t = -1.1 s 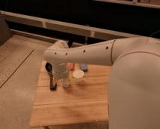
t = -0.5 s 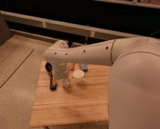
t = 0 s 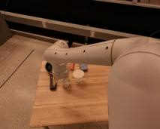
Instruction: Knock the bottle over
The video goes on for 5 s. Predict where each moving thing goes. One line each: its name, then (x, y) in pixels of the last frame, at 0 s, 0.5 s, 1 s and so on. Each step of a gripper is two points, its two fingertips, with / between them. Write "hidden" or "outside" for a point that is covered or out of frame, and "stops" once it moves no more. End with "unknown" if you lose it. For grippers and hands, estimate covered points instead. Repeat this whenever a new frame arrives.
small clear bottle: (66, 82) (66, 82) (66, 82) (66, 82) (65, 81) (65, 80) (67, 79) (73, 79) (68, 78) stops
white lidded cup: (78, 76) (78, 76) (78, 76) (78, 76) (78, 76) (78, 76) (79, 76) (83, 78) stops
robot's right gripper: (56, 86)/(71, 84) (57, 85)/(70, 84) (68, 82)/(69, 83) (66, 80)/(67, 80) (64, 73)/(65, 73) (65, 73)/(66, 73) (67, 76)/(68, 76) (65, 77)/(69, 76) (60, 79)/(73, 74) (59, 79)/(75, 73) (59, 79)/(75, 73)

